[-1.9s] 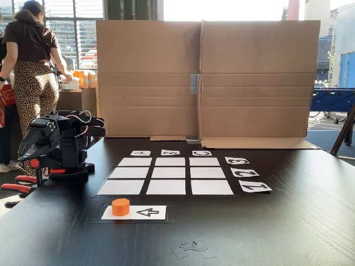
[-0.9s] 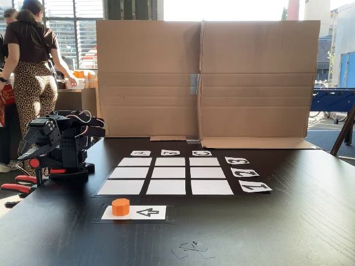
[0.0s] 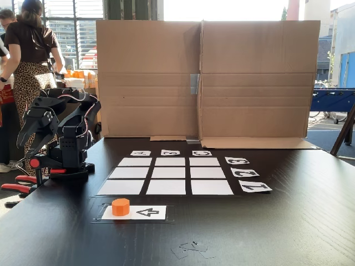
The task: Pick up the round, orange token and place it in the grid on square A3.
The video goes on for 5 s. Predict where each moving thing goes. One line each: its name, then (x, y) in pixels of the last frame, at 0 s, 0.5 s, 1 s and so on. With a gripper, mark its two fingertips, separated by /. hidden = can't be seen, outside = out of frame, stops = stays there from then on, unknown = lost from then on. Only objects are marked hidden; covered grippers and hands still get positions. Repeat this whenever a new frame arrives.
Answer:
round orange token: (121, 207) (121, 207) (121, 207) (121, 207) (121, 207) (121, 207) (121, 207) (120, 207) (119, 207) (115, 205) (114, 205)
black robot gripper: (26, 156)/(18, 147) (12, 136)/(0, 118) (30, 144)/(38, 127) (60, 160)/(82, 148) (80, 175)/(110, 166) (93, 188)/(126, 182) (102, 199)/(134, 195) (104, 206)/(132, 203) (106, 213)/(129, 211) (107, 216)/(126, 214) (95, 218)/(143, 195)

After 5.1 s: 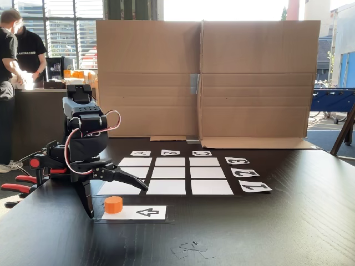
round orange token: (114, 205) (114, 205) (112, 205) (110, 205) (107, 205) (107, 190) (117, 163) (136, 151) (142, 143) (138, 146) (135, 151)
black robot gripper: (92, 218)/(147, 190) (93, 208)/(147, 177) (95, 204)/(141, 179) (97, 206)/(130, 191) (99, 208)/(120, 202) (99, 194)/(118, 190) (108, 168)/(126, 162) (128, 156)/(141, 147) (138, 147)/(145, 141) (135, 150)/(139, 144) (133, 155)/(135, 149)

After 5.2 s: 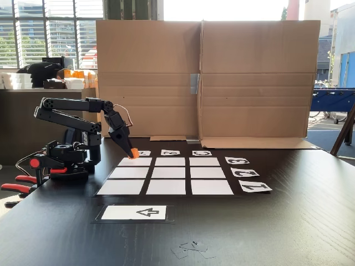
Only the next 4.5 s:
black robot gripper: (133, 157)/(134, 151) (134, 159)/(134, 150) (137, 153)/(137, 137) (127, 142)/(130, 122) (93, 134)/(96, 122) (59, 126)/(62, 121) (36, 140)/(38, 137) (24, 163)/(24, 158) stops

